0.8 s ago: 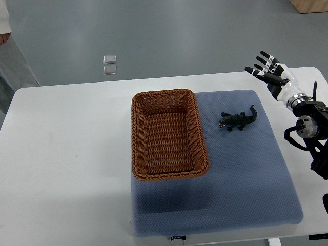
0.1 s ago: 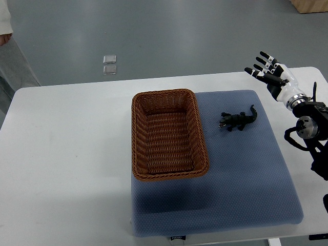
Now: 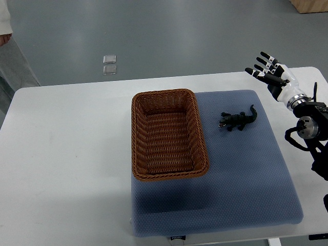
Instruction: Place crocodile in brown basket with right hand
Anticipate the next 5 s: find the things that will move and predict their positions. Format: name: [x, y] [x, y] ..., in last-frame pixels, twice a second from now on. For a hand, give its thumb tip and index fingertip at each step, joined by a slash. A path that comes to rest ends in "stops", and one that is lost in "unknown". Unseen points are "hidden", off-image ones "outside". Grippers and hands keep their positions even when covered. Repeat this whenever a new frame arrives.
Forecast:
right robot hand: [246, 69]/[261, 53] [246, 68]/[262, 52] [248, 68]/[264, 51] [248, 68]/[264, 51] [246, 81]/[253, 60] [244, 103]/[237, 74] [245, 122]/[228, 92] [245, 130]/[225, 102] [244, 133]/[223, 106] [239, 133]/[218, 107] [239, 133]/[219, 109]

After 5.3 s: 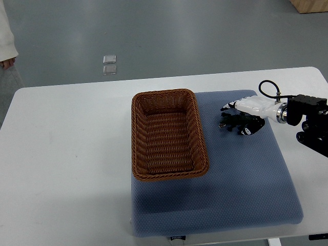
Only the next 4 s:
dark toy crocodile: [238, 119] [240, 118] [242, 115] [225, 98] [187, 97] [166, 117] [170, 130] stops
right robot hand: [239, 133]/[221, 110] [240, 130]/[224, 113] [242, 124]/[226, 112] [225, 107]/[208, 94] [189, 107]/[169, 94] [170, 123]/[148, 107] [180, 123]/[152, 92] [194, 90]/[185, 50] [219, 74]/[230, 43]

